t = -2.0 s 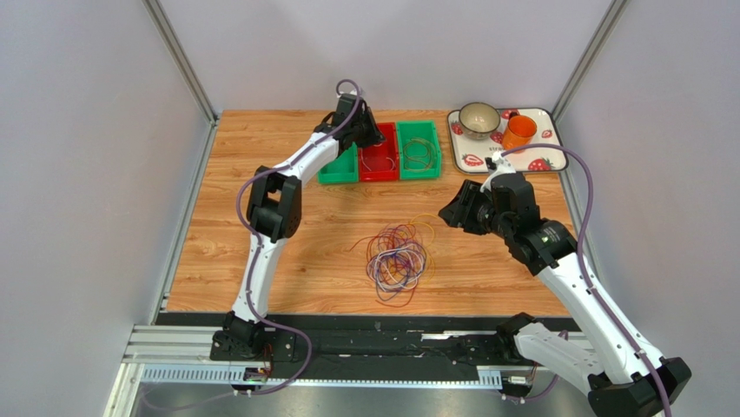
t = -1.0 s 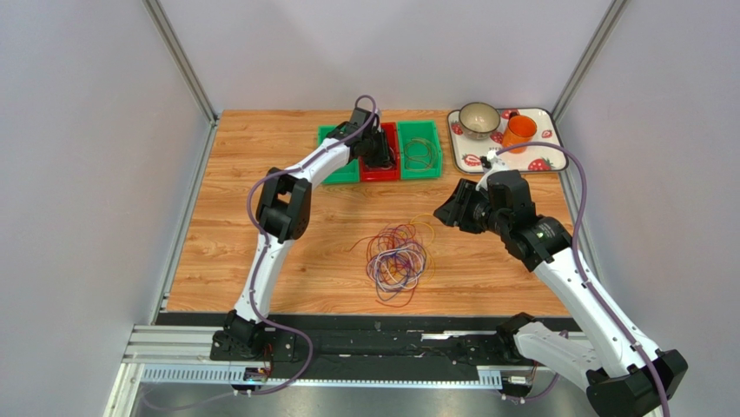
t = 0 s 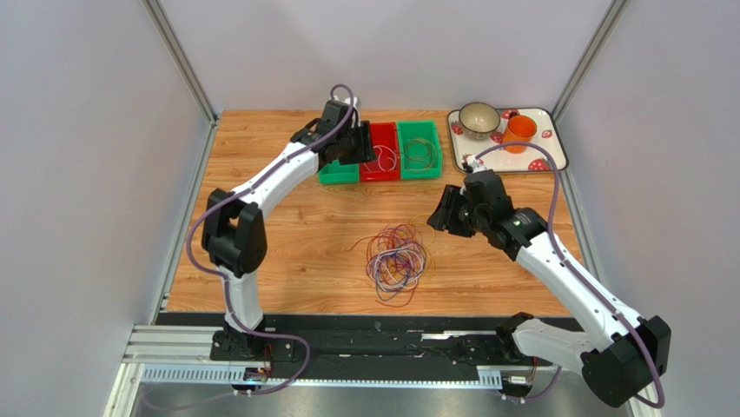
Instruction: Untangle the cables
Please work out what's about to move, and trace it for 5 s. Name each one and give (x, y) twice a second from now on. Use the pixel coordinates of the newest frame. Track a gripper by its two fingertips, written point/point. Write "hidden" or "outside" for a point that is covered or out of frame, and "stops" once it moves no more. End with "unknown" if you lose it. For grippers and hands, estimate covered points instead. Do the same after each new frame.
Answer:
yellow cable: (407, 245) (407, 245) (407, 245) (407, 245) (407, 245) (407, 245) (412, 231) (421, 209) (443, 156) (477, 121) (439, 118)
dark purple cable: (395, 261) (395, 261) (395, 261) (395, 261) (395, 261) (395, 261) (390, 259) (385, 258) (376, 260) stops
red cable: (392, 261) (392, 261) (392, 261) (392, 261) (392, 261) (392, 261) (389, 257) (385, 254) (376, 251) stops
blue cable: (397, 265) (397, 265) (397, 265) (397, 265) (397, 265) (397, 265) (392, 261) (386, 258) (378, 259) stops
white cable: (397, 267) (397, 267) (397, 267) (397, 267) (397, 267) (397, 267) (392, 262) (387, 259) (379, 261) stops
robot's left gripper: (362, 160)/(377, 158) (354, 215)/(370, 217) (371, 229)/(384, 233) (378, 236)/(391, 240) (375, 252)/(387, 256) (373, 259)/(384, 263) (377, 262)/(377, 262) (362, 260)/(362, 260) (356, 259)/(356, 259) (350, 258)/(359, 261) (324, 246)/(351, 251)
robot's right gripper: (428, 222)/(442, 225) (418, 252)/(430, 253) (427, 235)/(441, 237) (433, 230)/(445, 232) (426, 233)/(435, 234) (429, 232)/(435, 233) (433, 225)/(433, 225) (444, 169)/(444, 169) (487, 100)/(487, 100) (529, 44)/(529, 44) (512, 15)/(512, 15)

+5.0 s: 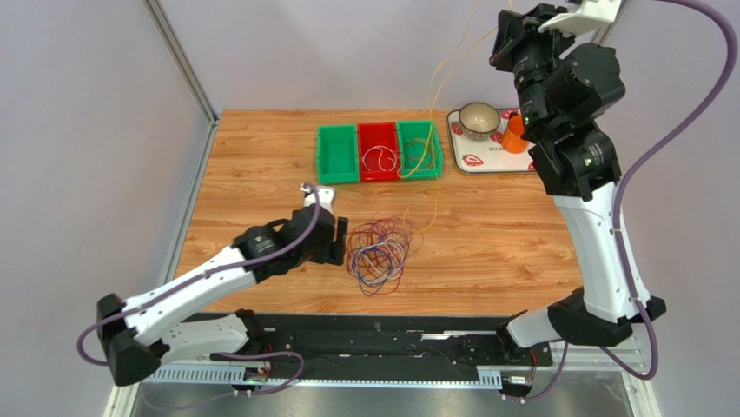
yellow cable: (435, 118) (427, 110) (417, 106) (420, 107) (421, 113) (420, 122) (420, 134) (419, 143) stops
robot's left gripper: (317, 244)/(344, 249) (262, 244)/(292, 247) (259, 245)/(289, 248) (261, 245)/(289, 248) (261, 245)/(290, 248) (261, 245)/(289, 248) (259, 245)/(286, 248) stops
robot's right gripper: (507, 13)/(507, 13) outside outside outside (449, 19)/(449, 19) (444, 43)/(444, 43) (445, 88)/(445, 88) (450, 115)/(450, 115) (436, 154)/(436, 154) (421, 142)/(421, 142) (427, 159)/(427, 159)

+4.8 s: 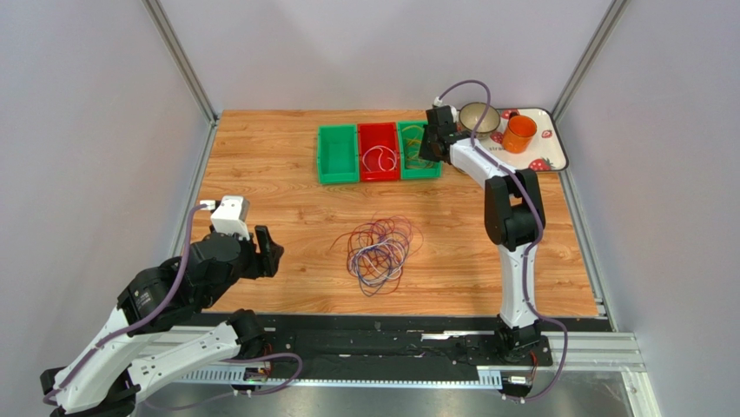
robot's left gripper: (257, 245)/(283, 248) (256, 245)/(282, 248) (255, 246)/(281, 248) (254, 246)/(280, 248) (254, 246)/(280, 247) (254, 246)/(280, 247) (253, 245)/(278, 246) (253, 245)/(278, 247) (284, 238)/(313, 241) (338, 229)/(363, 235) (358, 230)/(380, 238)
robot's right gripper: (425, 156)/(425, 156) (425, 153)/(433, 155) (423, 124)/(424, 125) (416, 145)/(416, 145) (415, 146)/(415, 146) (415, 112)/(415, 112) (418, 162)/(418, 162) (416, 145)/(416, 145) (428, 142)/(433, 144) (436, 195)/(453, 201) (431, 210)/(448, 215)

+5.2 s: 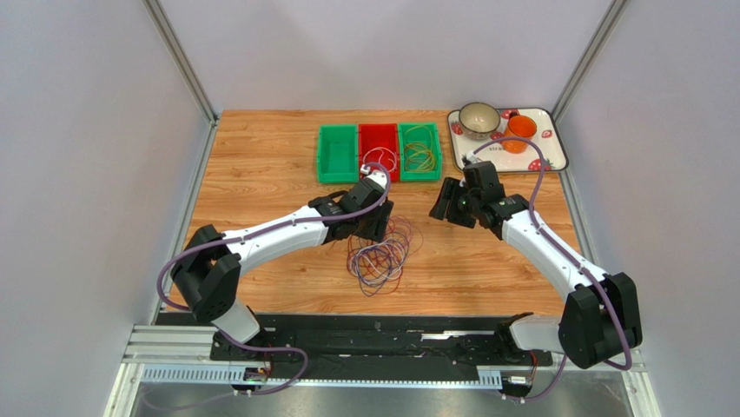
dark purple cable: (376, 260) (376, 260) (376, 260) (375, 254) (373, 237) (372, 229) (365, 266) (365, 266) (365, 266) (363, 261) (358, 251)
red cable: (376, 251) (376, 251) (376, 251) (375, 246) (375, 229) (379, 213) (376, 229) stops
blue cable: (377, 259) (377, 259) (377, 259) (376, 253) (375, 233) (378, 211) stops
white cable: (378, 261) (378, 261) (378, 261) (377, 255) (377, 231) (381, 202) stops
robot's left gripper: (360, 225)/(381, 232) (352, 230)/(370, 233) (354, 237)/(366, 238) (360, 240)/(360, 240) (373, 151)/(373, 151) (335, 195)/(360, 201) (332, 234)/(353, 238) (338, 267)/(355, 269) (341, 279)/(356, 280) (350, 280)/(350, 280) (339, 267)/(339, 267)
robot's right gripper: (431, 214)/(448, 218) (429, 218)/(445, 222) (428, 220)/(442, 224) (427, 220)/(441, 224) (426, 213)/(441, 218) (428, 212)/(443, 216) (417, 218)/(432, 221) (407, 228)/(421, 230) stops

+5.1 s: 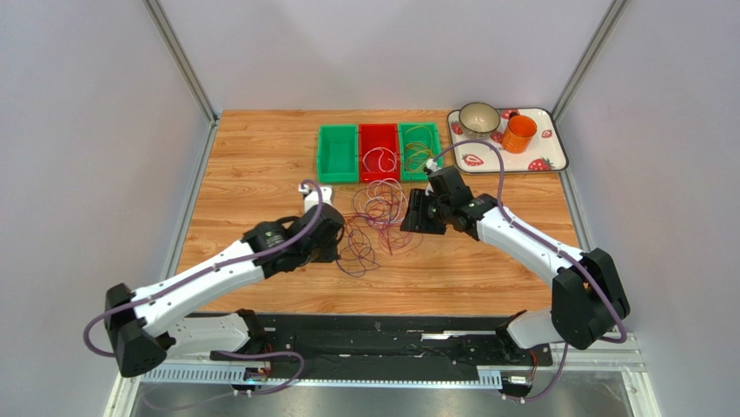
dark purple cable: (356, 248) (329, 227) (301, 206) (300, 198) (312, 190) (332, 177) (343, 180) (350, 190) (357, 200) (358, 174) (358, 134)
red cable: (370, 229) (342, 239) (314, 248) (315, 261) (320, 269) stops
blue cable: (377, 214) (374, 217) (372, 221) (365, 222) (361, 222) (361, 223) (360, 223) (360, 222) (360, 222) (359, 228) (358, 238)
robot's left gripper: (335, 249)/(335, 249) (299, 193)/(299, 193) (273, 170)/(273, 170) (259, 137)/(259, 137) (319, 149)/(319, 149) (323, 126)/(323, 126) (328, 86)/(328, 86) (341, 105)/(341, 105) (352, 152)/(352, 152) (353, 161)/(353, 161) (313, 168)/(343, 178)
robot's right gripper: (401, 229)/(416, 230) (365, 212)/(381, 212) (344, 221)/(360, 220) (330, 242)/(346, 240) (367, 218)/(386, 215) (394, 230)/(414, 229) (408, 235)/(428, 234) (402, 205)/(426, 199) (383, 157)/(409, 147) (374, 159)/(377, 157) (372, 115)/(372, 115)

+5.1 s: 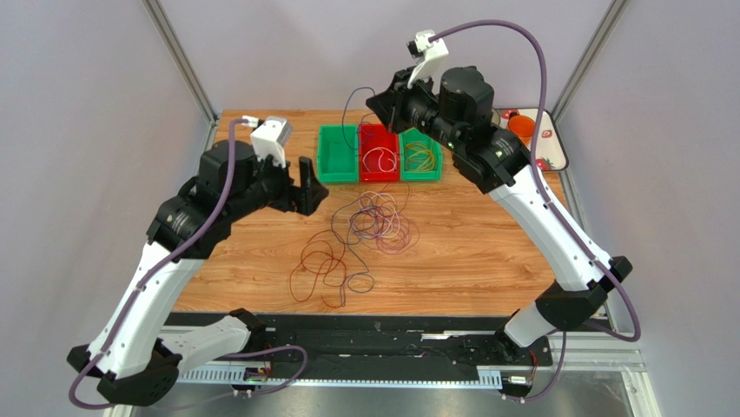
dark purple cable: (358, 122) (341, 98) (337, 106) (336, 112) (336, 123) (336, 143) (336, 149) (336, 149) (337, 151) stops
robot's left gripper: (295, 181)/(327, 190) (249, 233)/(283, 238) (244, 241)/(277, 243) (241, 240)/(274, 240) (240, 240)/(272, 239) (238, 240)/(270, 239) (238, 241)/(270, 239) (263, 218)/(294, 217) (321, 157)/(342, 155) (337, 135)/(352, 133) (339, 137)/(350, 135)
robot's right gripper: (371, 99)/(371, 99) (360, 84)/(360, 84) (352, 98)/(352, 98) (349, 103)/(349, 103) (343, 114)/(343, 114) (337, 122)/(344, 132) (336, 133)/(349, 150) (349, 137)/(365, 146) (410, 179)/(428, 186) (420, 191)/(438, 195) (417, 197)/(435, 200)

